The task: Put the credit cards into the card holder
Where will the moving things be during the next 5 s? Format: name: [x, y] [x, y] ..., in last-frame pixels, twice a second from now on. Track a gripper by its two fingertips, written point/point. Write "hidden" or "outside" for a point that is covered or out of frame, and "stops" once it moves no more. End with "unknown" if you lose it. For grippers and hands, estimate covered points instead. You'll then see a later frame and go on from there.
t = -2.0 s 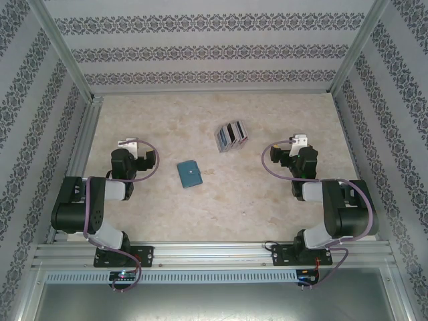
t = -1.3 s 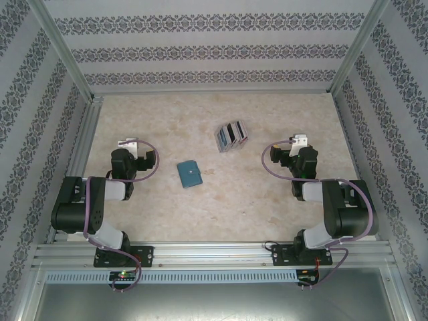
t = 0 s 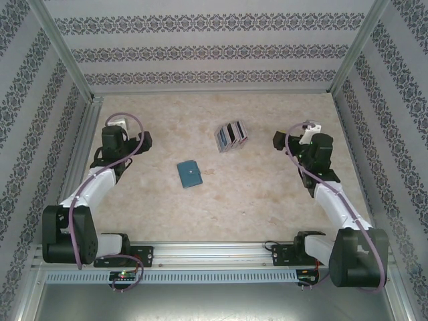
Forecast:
robot's left gripper: [124, 141]/[146, 136] [148, 171]/[165, 159] [152, 181]/[169, 167] [150, 175]/[168, 163] [150, 174]/[168, 162] [151, 175]/[169, 163] [153, 176]/[171, 163] [156, 177]/[173, 164] [166, 175]/[182, 164] [174, 172]/[188, 163] [180, 168]/[188, 163]
robot's right gripper: [278, 132]/[299, 136] [223, 167]/[243, 164] [186, 176]/[200, 169] [188, 175]/[195, 170] [187, 174]/[194, 170] [190, 173]/[193, 171] [191, 172]/[192, 171] [196, 169]/[196, 168] [198, 161]/[199, 161] stops

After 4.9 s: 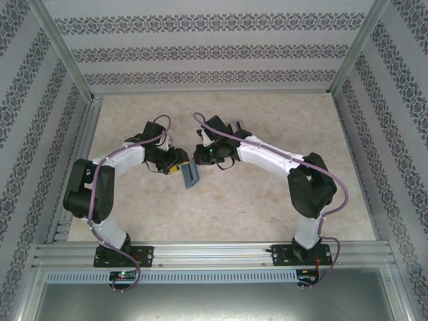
teal card holder wallet: [191, 173] [193, 173] [197, 173] [201, 176] stops
robot's left gripper: [179, 169]/[188, 163] [185, 165]/[186, 164] [185, 163]/[185, 163] [183, 167]/[183, 167] [181, 169]/[181, 169] [181, 172]/[181, 171] stops
robot's right gripper: [196, 161]/[198, 160] [199, 160]/[200, 160] [208, 162]/[210, 162] [228, 173]/[229, 174] [228, 170]/[233, 171] [212, 167]/[217, 167] [210, 174]/[216, 175] [206, 174]/[212, 175] [193, 172]/[198, 173] [190, 171]/[196, 172] [203, 172]/[209, 173]

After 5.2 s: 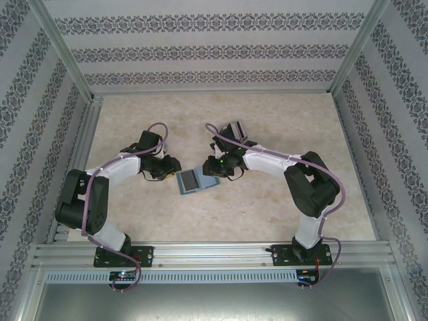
robot's left gripper: [174, 174]/[180, 170] [171, 167]/[178, 163] [179, 161]/[186, 158] [184, 162]/[190, 159] [183, 167]/[189, 164] [178, 178]/[185, 174] [181, 185]/[188, 181] [188, 188]/[195, 184] [186, 179]/[193, 175] [188, 166]/[195, 163] [189, 166]/[196, 163]
robot's right gripper: [205, 173]/[211, 174] [206, 175]/[212, 175] [212, 180]/[219, 181] [213, 192]/[218, 192] [211, 191]/[216, 192] [207, 178]/[213, 179] [199, 168]/[204, 169] [196, 165]/[203, 166] [211, 140]/[219, 141] [237, 128]/[246, 130] [233, 127]/[241, 127]

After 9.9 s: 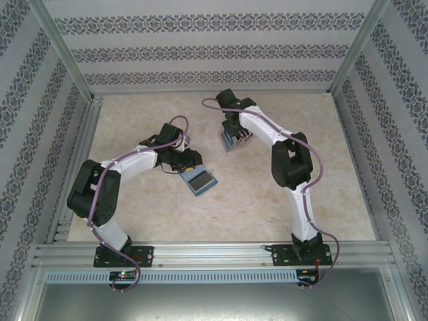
black credit card: [235, 133] [236, 133] [237, 133] [239, 131] [239, 133] [226, 160] [221, 166] [215, 171] [213, 173] [210, 174] [205, 175]
robot's left gripper: [195, 167]/[202, 164] [196, 167]/[202, 163] [196, 166]/[203, 163] [196, 165]/[203, 162] [197, 164]/[203, 161] [190, 156]/[197, 153] [182, 163]/[189, 159] [180, 176]/[186, 172] [183, 182]/[189, 178] stops
robot's right gripper: [236, 131]/[244, 127] [238, 132]/[245, 128] [240, 130]/[246, 127] [241, 128]/[242, 128] [246, 123]/[246, 123] [231, 158]/[231, 158] [210, 183]/[211, 183] [218, 174]/[219, 174] [218, 173]/[219, 173] [217, 175]/[217, 175] [212, 175]/[212, 175]

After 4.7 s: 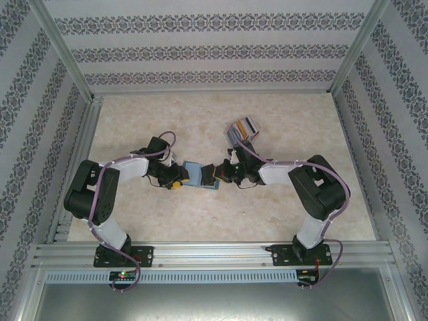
teal card holder wallet: [201, 175] [197, 173] [194, 172] stops
black credit card: [208, 175] [203, 175] [199, 174] [197, 173] [195, 171] [194, 169] [188, 171] stops
robot's left gripper: [182, 184]/[189, 180] [182, 185]/[189, 181] [177, 176]/[184, 172] [175, 174]/[180, 172] [176, 178]/[179, 176] [176, 178]/[179, 176] [177, 178]/[180, 176] [177, 178]/[180, 176] [173, 168]/[179, 166] [170, 172]/[178, 168] [170, 172]/[174, 170]
robot's right gripper: [214, 176]/[214, 176] [209, 175]/[210, 175] [205, 175]/[205, 176] [202, 174]/[203, 174] [200, 170]/[201, 170] [201, 170]/[201, 170] [195, 171]/[195, 171] [190, 172]/[192, 173] [191, 173]/[196, 175] [190, 176]/[193, 176] [190, 177]/[193, 177]

